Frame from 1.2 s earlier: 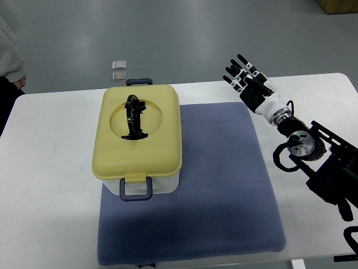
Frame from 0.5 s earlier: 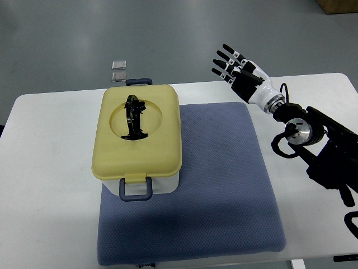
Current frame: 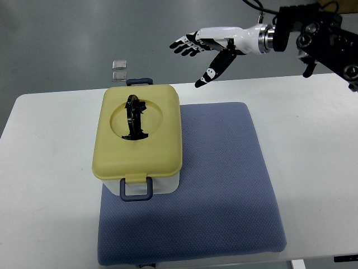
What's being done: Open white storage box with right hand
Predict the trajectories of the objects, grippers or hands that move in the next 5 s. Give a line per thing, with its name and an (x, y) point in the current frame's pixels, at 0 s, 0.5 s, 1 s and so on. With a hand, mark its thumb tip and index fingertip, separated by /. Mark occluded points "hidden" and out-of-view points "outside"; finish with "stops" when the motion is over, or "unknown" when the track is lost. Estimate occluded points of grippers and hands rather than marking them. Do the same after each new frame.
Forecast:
yellow lid with black handle: (138, 133) (138, 133) (138, 133) (138, 133) (138, 133) (138, 133) (136, 123) (167, 99) (244, 98) (256, 127) (232, 143)
black and white robot hand: (196, 86)/(171, 47) (165, 87)/(124, 52) (153, 106)/(112, 74) (145, 107)/(103, 74) (145, 115)/(107, 80) (141, 111)/(116, 93) (140, 95)/(125, 90) (176, 66)/(161, 61) (254, 68)/(239, 63) (267, 103)/(253, 98) (242, 124)/(227, 116)

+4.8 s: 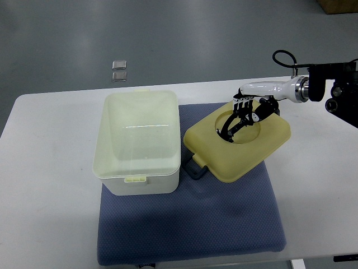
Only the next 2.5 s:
yellow lid with black handle: (237, 140) (223, 149) (217, 153) stops
white storage box: (138, 143) (132, 145) stops
black and white robot hand: (248, 119)/(235, 114) (232, 131)/(214, 121) (227, 144)/(200, 110) (228, 130)/(205, 95) (227, 79)/(214, 40) (256, 51)/(242, 29)

